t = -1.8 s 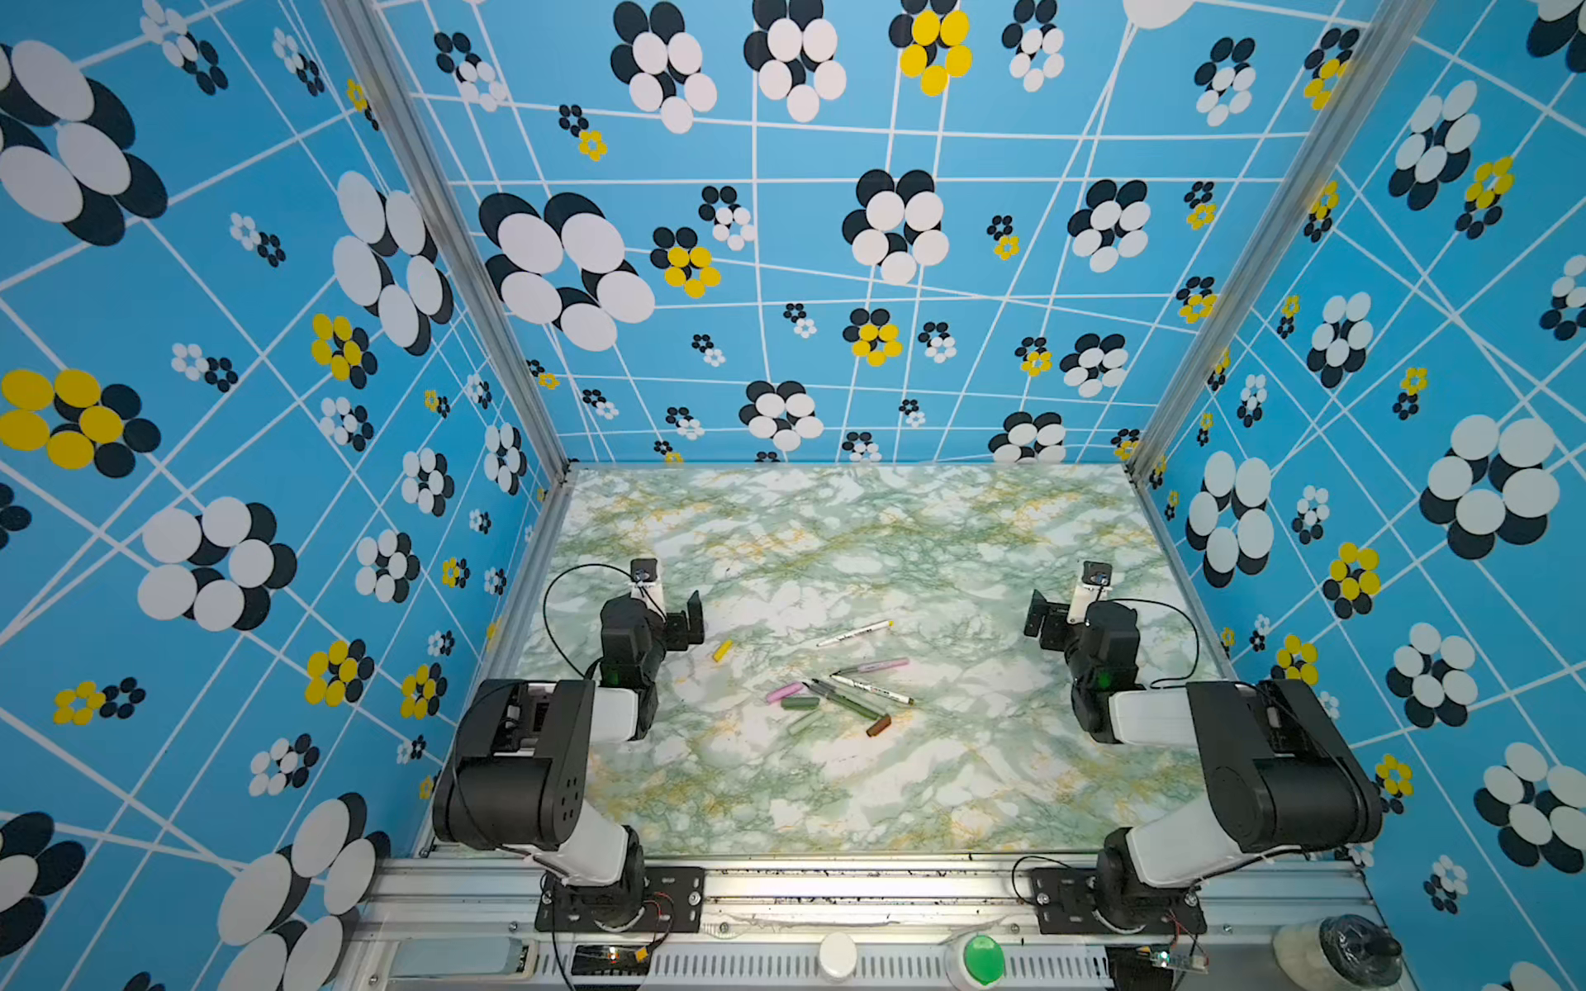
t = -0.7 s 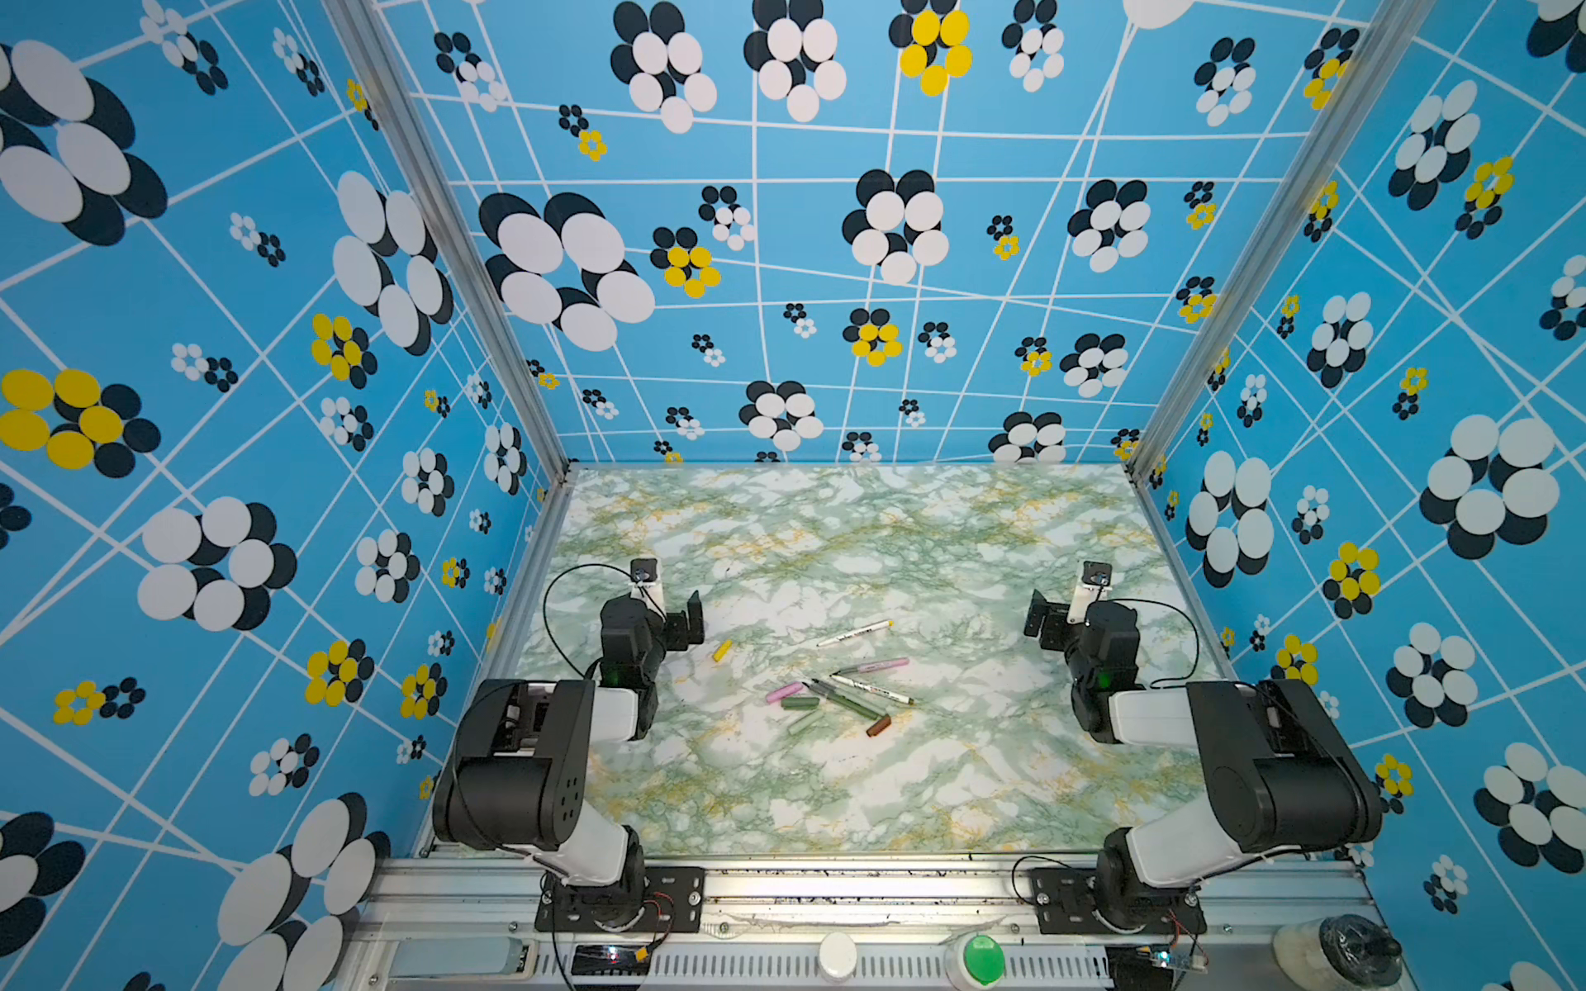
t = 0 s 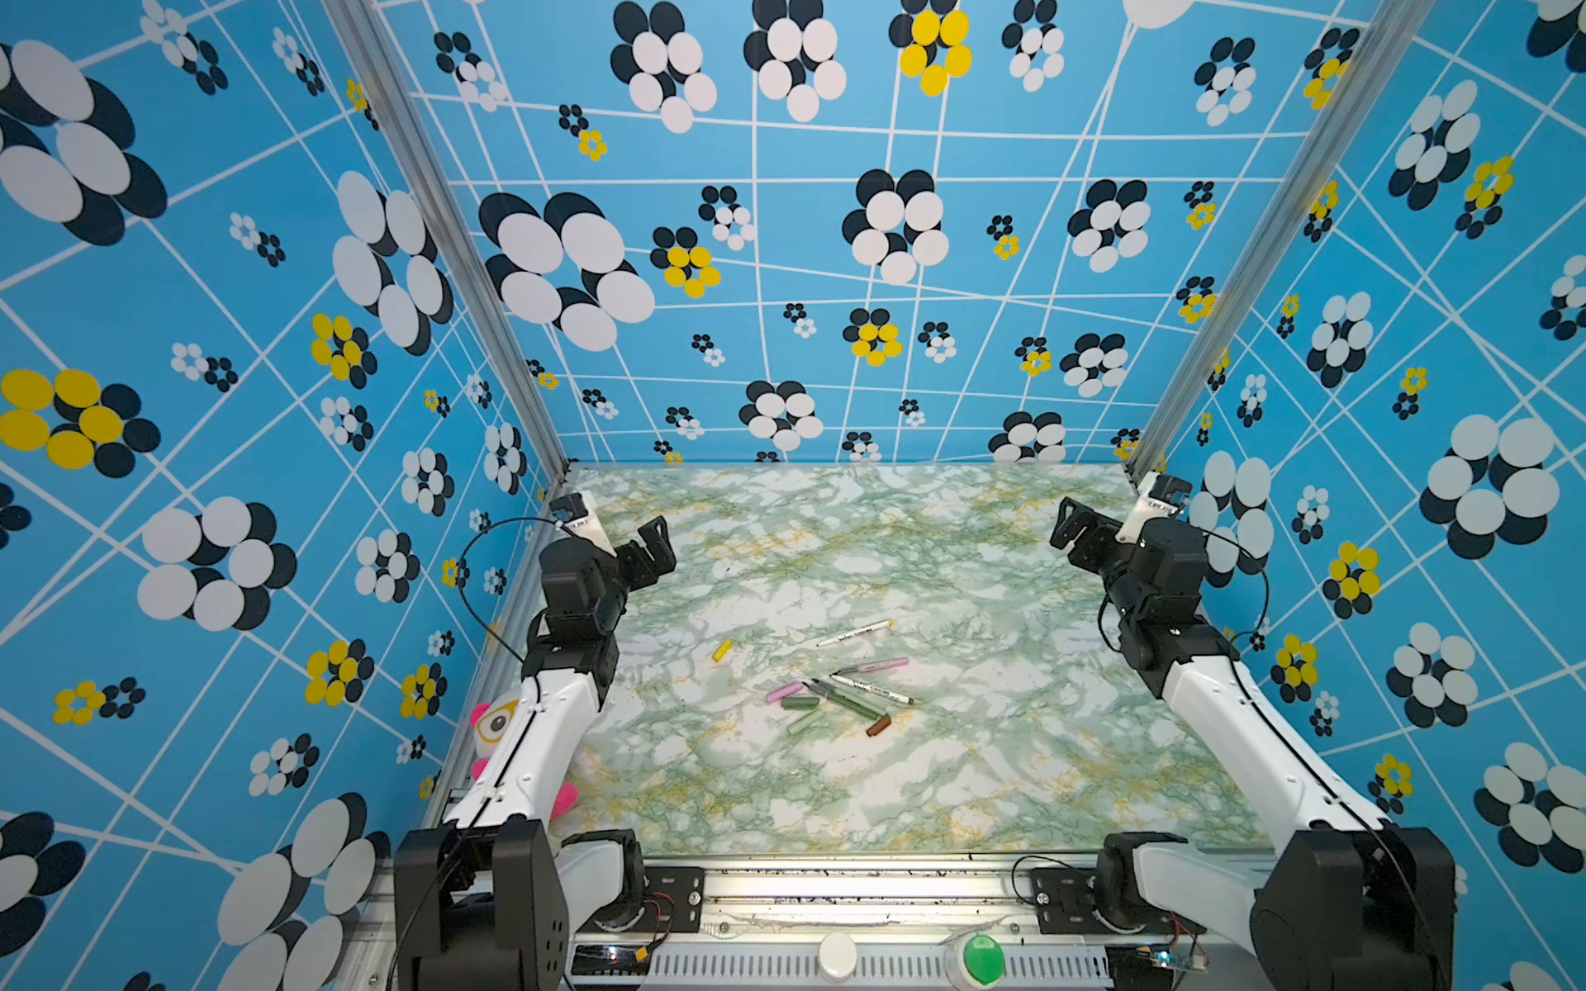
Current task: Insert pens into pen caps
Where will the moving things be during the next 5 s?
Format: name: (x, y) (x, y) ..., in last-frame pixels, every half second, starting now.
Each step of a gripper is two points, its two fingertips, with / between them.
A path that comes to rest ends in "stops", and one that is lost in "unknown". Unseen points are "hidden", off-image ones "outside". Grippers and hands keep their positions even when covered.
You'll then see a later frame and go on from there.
green pen: (845, 701) (845, 701) (845, 701) (845, 701) (845, 701) (845, 701) (842, 696) (837, 689) (835, 685) (828, 666) (833, 572)
robot's left gripper: (608, 540)/(665, 521) (695, 575)/(750, 572) (684, 637)/(736, 626) (677, 660)/(728, 646) (680, 662)/(731, 647) (681, 659)/(732, 644) (681, 658)/(732, 644) (681, 658)/(732, 644) (681, 658)/(732, 643) (687, 643)/(735, 632) (744, 598)/(783, 602)
robot's right gripper: (1066, 502)/(1124, 526) (987, 556)/(1032, 565) (874, 675)/(902, 660) (832, 706)/(850, 690) (841, 714)/(854, 700) (840, 710)/(850, 699) (841, 701)/(847, 694) (830, 686)/(838, 678) (822, 677)/(826, 673) (815, 663)/(819, 659) (821, 560)/(826, 558)

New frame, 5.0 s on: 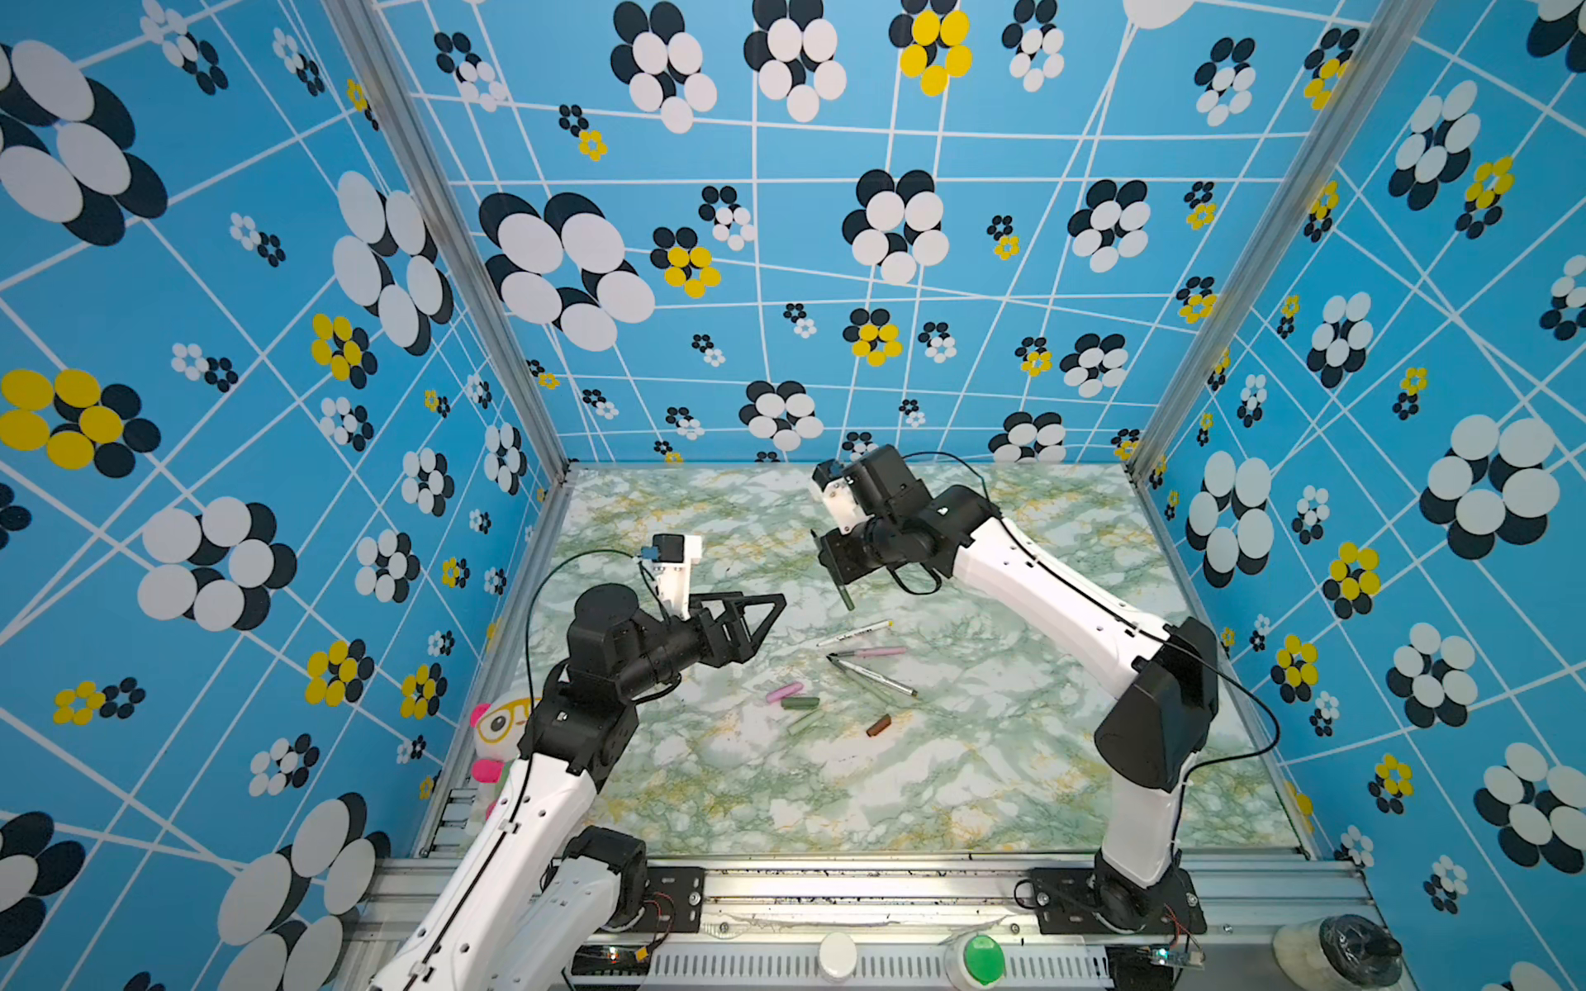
green pen: (833, 572) (825, 550) (813, 550) (811, 552) (798, 557) (748, 583) (694, 637) (691, 657) stops
robot's left gripper: (744, 598)/(783, 601) (806, 602)/(839, 607) (816, 576)/(842, 579) (820, 569)/(832, 569) (819, 567)/(824, 567) (751, 592)/(758, 590) (703, 647)/(711, 645) (704, 672)/(711, 671) stops
robot's right gripper: (821, 560)/(826, 558) (818, 536)/(823, 536) (807, 539)/(811, 539) (805, 544)/(809, 544) (803, 540)/(810, 540) (819, 564)/(838, 562) (800, 687)/(830, 678) (761, 722)/(797, 716) (753, 723)/(789, 717) (765, 712)/(800, 707) (773, 685)/(807, 678)

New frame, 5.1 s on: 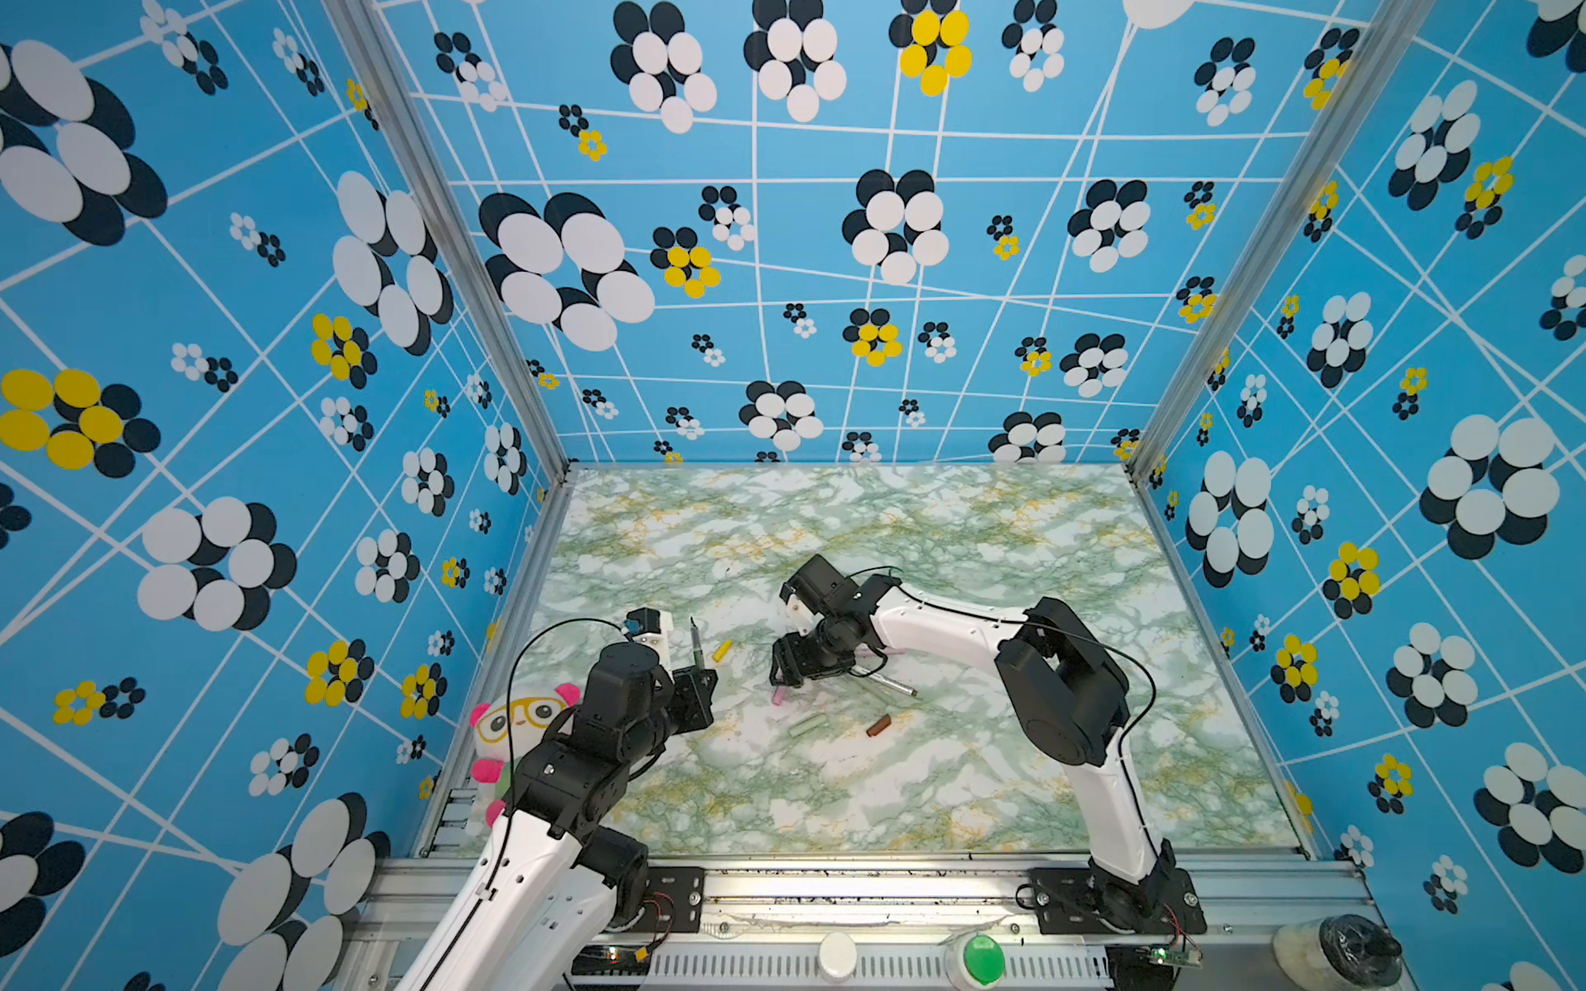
green pen: (699, 664) (702, 662) (705, 661) (706, 659) (709, 658) (722, 657) (758, 657) (808, 662) (830, 654) stops
green pen cap: hidden hidden (796, 672) (796, 674) (796, 674) hidden (840, 602) stops
robot's left gripper: (708, 678)/(715, 676) (711, 678)/(718, 676) (713, 674)/(720, 673) (715, 673)/(722, 671) (718, 673)/(724, 671) (727, 669)/(733, 668) (765, 671)/(772, 670) (815, 679)/(821, 680) (839, 669)/(845, 670) stops
robot's right gripper: (773, 680)/(806, 673) (779, 664)/(804, 656) (784, 655)/(802, 646) (783, 661)/(803, 649) (790, 661)/(801, 654) (802, 659)/(812, 654) (819, 609)/(829, 607) (837, 568)/(847, 568) stops

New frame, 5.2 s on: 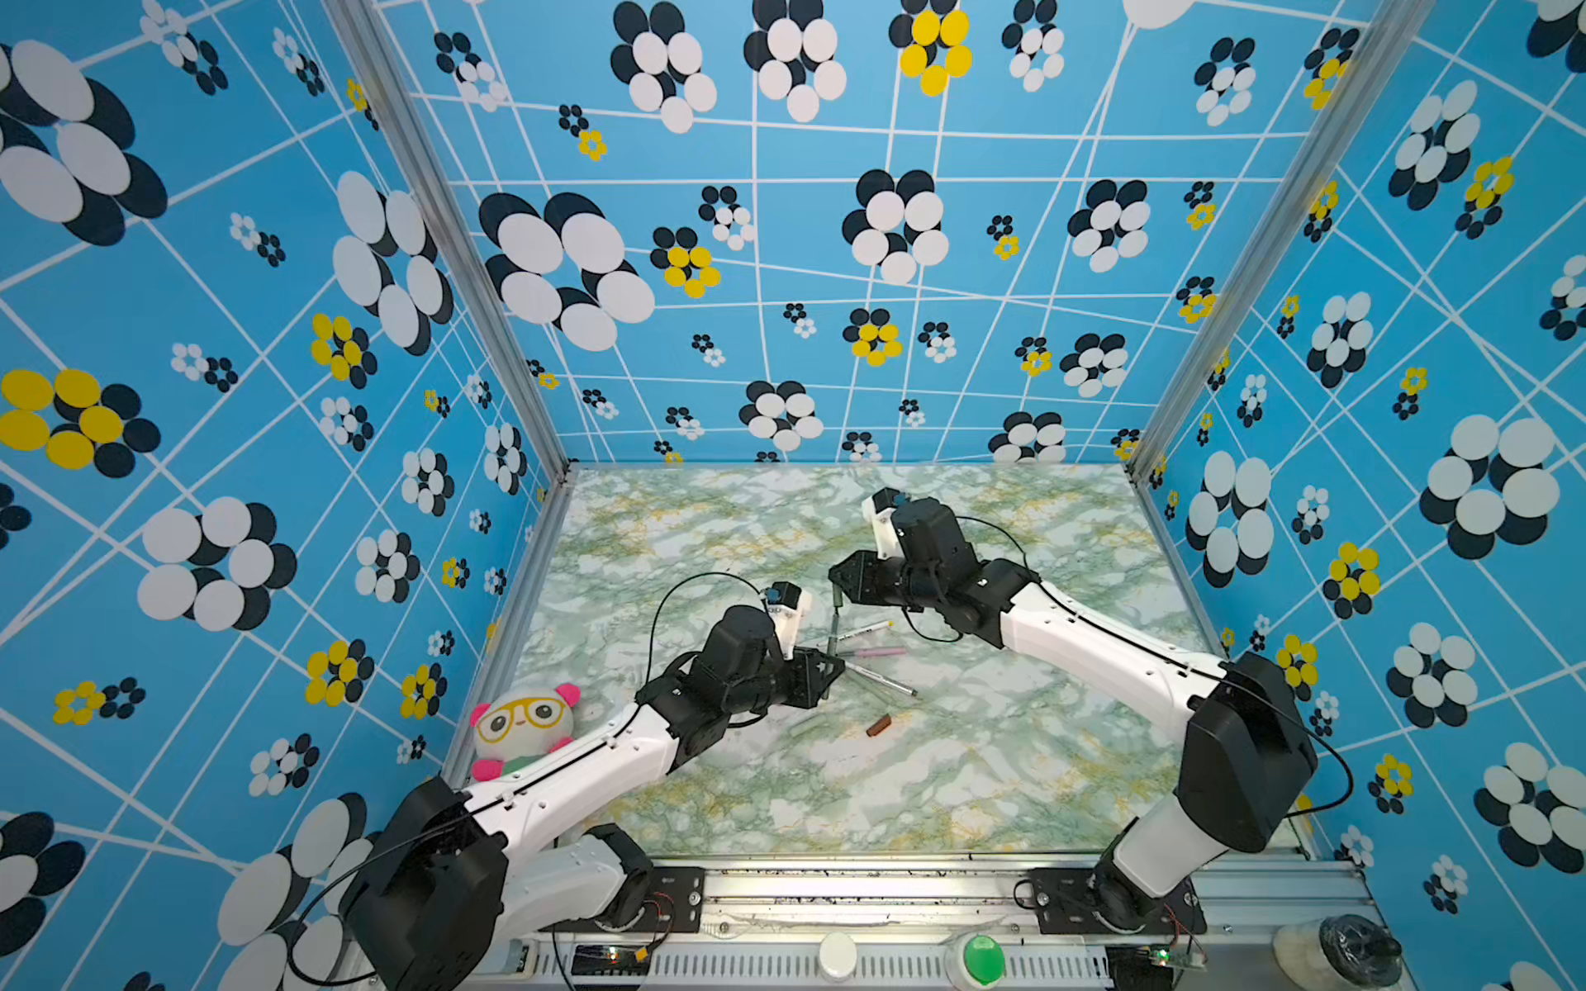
green pen: (833, 647) (826, 640) (820, 630) (817, 621) (812, 618) (808, 616) (805, 614) (802, 613) (797, 608) (795, 601) (801, 593)
green pen cap: (838, 592) (831, 595) (823, 595) (822, 595) (819, 586) (815, 581) (811, 580) (807, 578) (803, 574) stops
robot's left gripper: (838, 666)/(844, 667) (831, 657)/(837, 657) (828, 643)/(834, 643) (824, 632)/(831, 634) (815, 631)/(822, 633) (812, 632)/(819, 634) (812, 632)/(819, 634) (810, 626)/(816, 628) (799, 609)/(806, 611) (800, 607)/(807, 610) (806, 595)/(813, 597)
robot's right gripper: (831, 574)/(840, 575) (826, 573)/(835, 574) (817, 579)/(826, 580) (814, 584)/(832, 584) (812, 568)/(840, 568) (806, 565)/(827, 564) (808, 565)/(818, 565) (805, 562)/(811, 561) (793, 549)/(799, 549) stops

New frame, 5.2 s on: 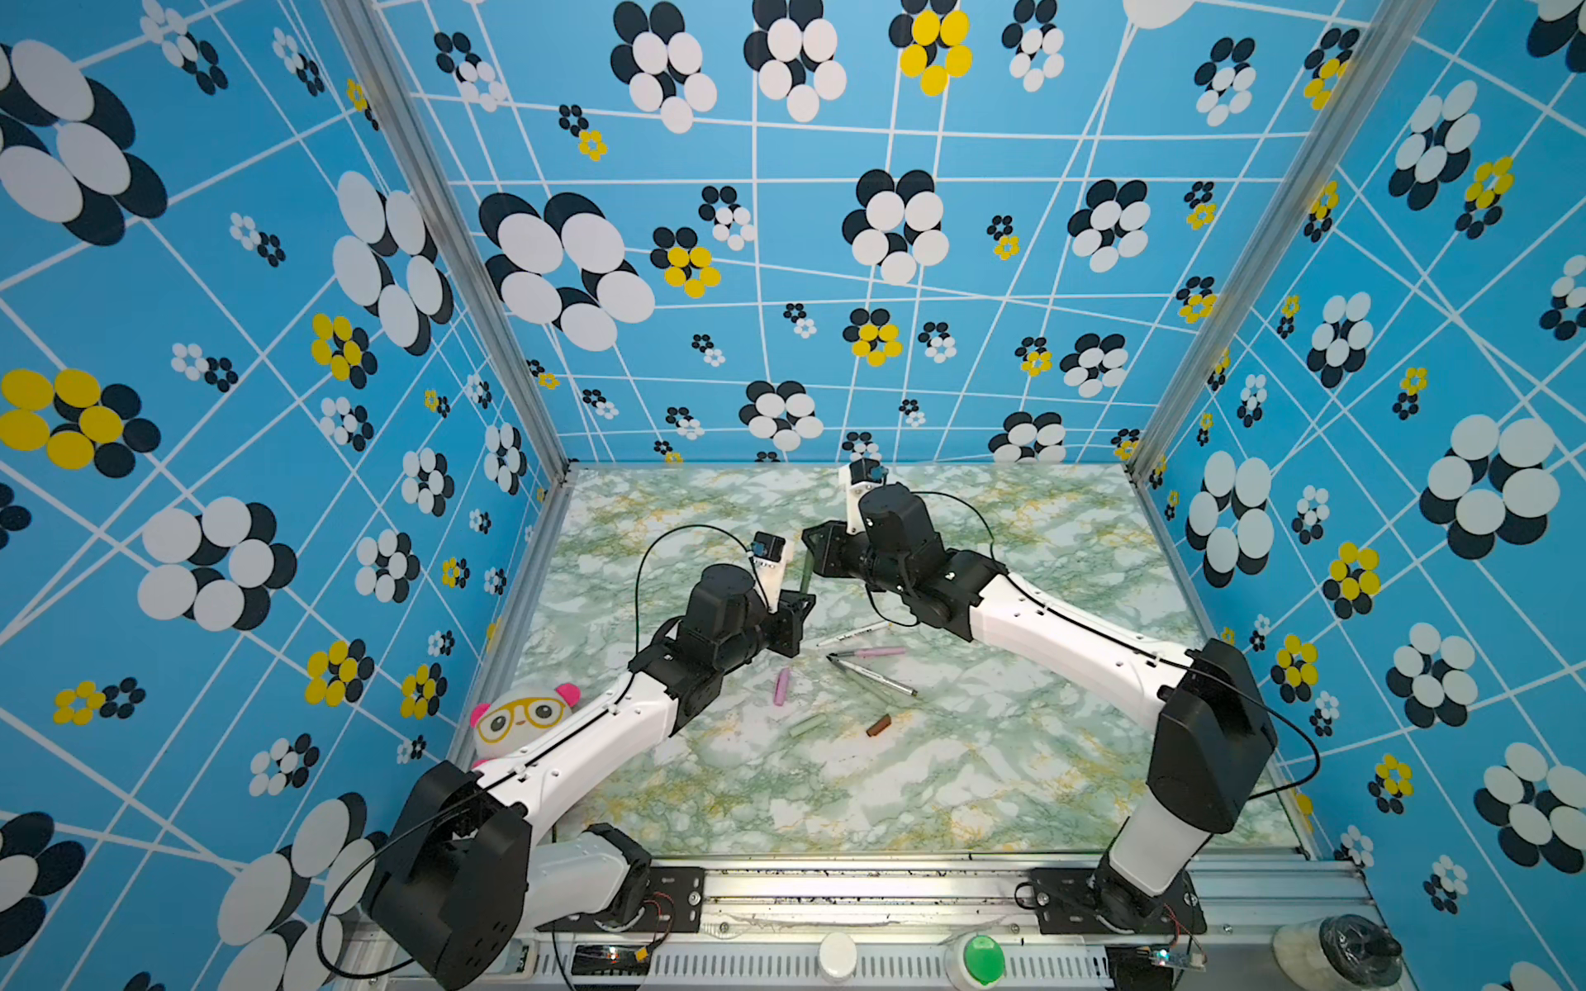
green pen: (803, 590) (808, 585) (796, 587) (798, 585) (801, 585) (836, 584) (892, 583) (953, 585) (1017, 612) (1018, 627) (1008, 639)
green pen cap: (808, 560) (815, 555) (800, 548) (800, 545) (804, 545) (838, 545) (893, 545) (952, 548) hidden hidden hidden
robot's left gripper: (807, 594)/(814, 596) (814, 594)/(820, 596) (803, 598)/(809, 599) (806, 596)/(812, 598) (810, 598)/(817, 600) (812, 599)/(818, 600) (813, 609)/(846, 619) (801, 622)/(845, 643) stops
robot's right gripper: (803, 539)/(808, 539) (810, 536)/(816, 536) (833, 535)/(851, 536) (817, 563)/(837, 562) (795, 583)/(813, 581) (795, 583)/(801, 582) (826, 567)/(832, 567) (948, 578)/(955, 579) (1019, 610)/(1026, 609) (1013, 619)/(1020, 619) (1004, 635)/(1013, 634)

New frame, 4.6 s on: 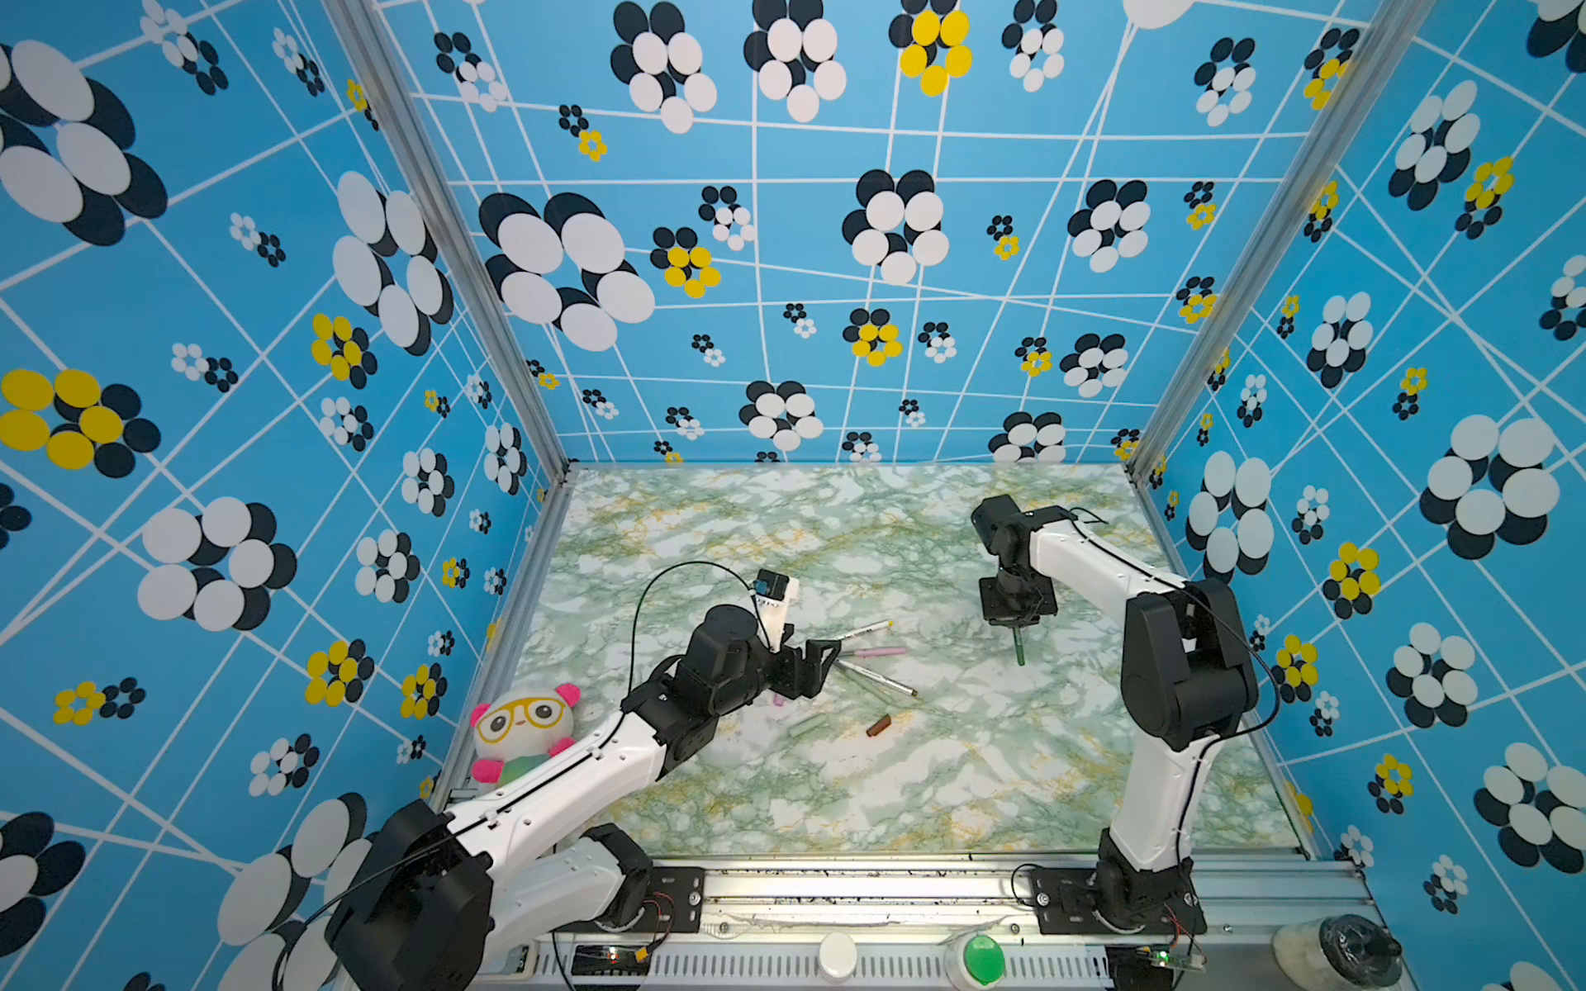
robot's left gripper: (795, 630)/(840, 647) (795, 631)/(839, 648) (793, 632)/(838, 649) (770, 621)/(826, 640) (735, 613)/(791, 622) (723, 653)/(779, 648) (720, 666)/(773, 650) (723, 665)/(774, 648) stops
robot's right gripper: (1012, 624)/(1018, 623) (1003, 635)/(1013, 634) (1004, 638)/(1015, 638) (980, 580)/(1012, 584) (963, 576)/(993, 582) (882, 664)/(907, 653) (887, 683)/(903, 672) (885, 684)/(899, 674) (876, 678)/(886, 671) (864, 667)/(872, 661) (866, 664)/(870, 661)

